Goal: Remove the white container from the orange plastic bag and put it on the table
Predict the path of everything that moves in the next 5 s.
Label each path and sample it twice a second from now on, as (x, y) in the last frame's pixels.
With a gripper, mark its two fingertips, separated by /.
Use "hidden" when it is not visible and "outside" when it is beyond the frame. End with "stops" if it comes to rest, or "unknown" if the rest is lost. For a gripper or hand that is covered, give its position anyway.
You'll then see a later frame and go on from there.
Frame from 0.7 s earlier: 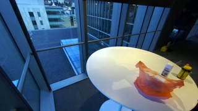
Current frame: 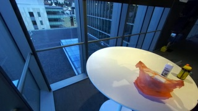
white bottle with label: (148, 80) (148, 80) (148, 80) (148, 80) (148, 80) (148, 80) (148, 80) (147, 78) (148, 70) (151, 60) (157, 56)
gripper: (177, 41)/(171, 42) (174, 53)/(167, 55) (166, 61)/(160, 65) (159, 65)/(154, 71) (159, 66)/(154, 71) (157, 69)/(152, 75) (153, 72)/(149, 77) (150, 73)/(148, 76) (150, 66)/(147, 68) (155, 55)/(152, 57) (162, 50)/(159, 52)

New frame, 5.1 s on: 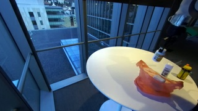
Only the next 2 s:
white bottle with label: (159, 55) (162, 62) (162, 71) (161, 74) (160, 74)
gripper: (164, 51)/(160, 52) (167, 58)/(164, 59) (166, 66)/(162, 67) (165, 69)/(161, 70) (164, 64)/(158, 68)

